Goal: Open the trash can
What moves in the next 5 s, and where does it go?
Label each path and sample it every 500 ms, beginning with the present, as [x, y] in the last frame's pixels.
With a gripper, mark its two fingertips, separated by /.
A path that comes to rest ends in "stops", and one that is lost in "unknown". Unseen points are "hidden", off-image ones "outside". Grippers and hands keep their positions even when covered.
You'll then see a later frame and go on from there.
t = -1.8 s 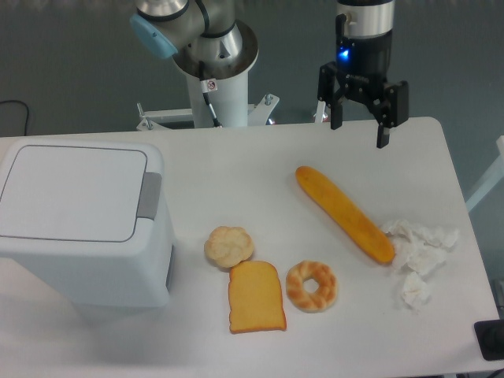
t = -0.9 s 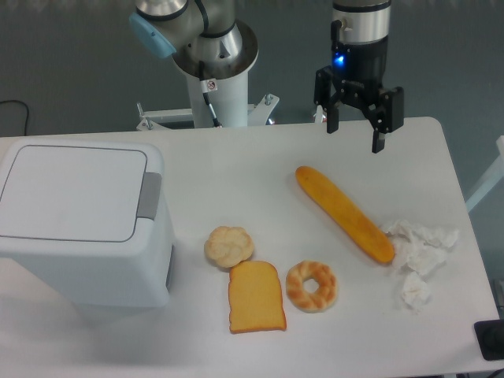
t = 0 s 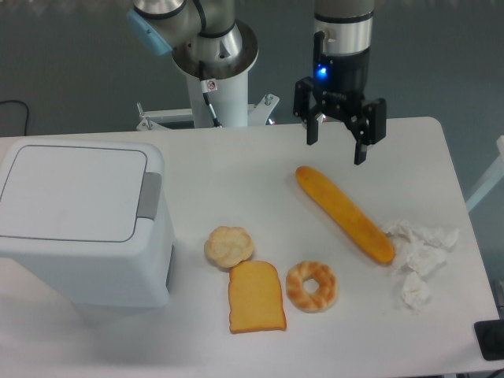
gripper: [358, 161]/[313, 143] [343, 177]/[297, 158] [338, 187]/[286, 171] [335, 187]/[281, 174] [328, 196]/[270, 185] [316, 196]/[256, 190] [289, 200]/[227, 194] [248, 206]/[186, 197] [221, 209]/[161, 198] [216, 210]/[157, 199] [215, 211]/[157, 200]

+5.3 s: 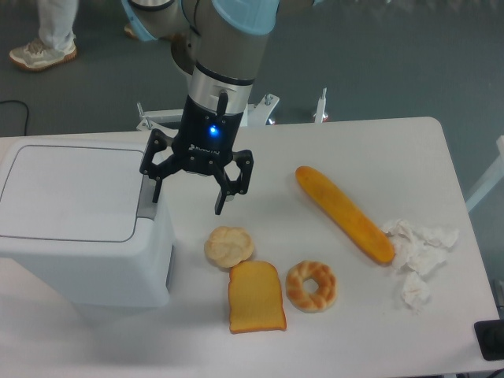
white trash can lid: [72, 193] [72, 193] [72, 193] [72, 193] [72, 193] [72, 193] [49, 176] [23, 158] [10, 162] [7, 170] [6, 172]

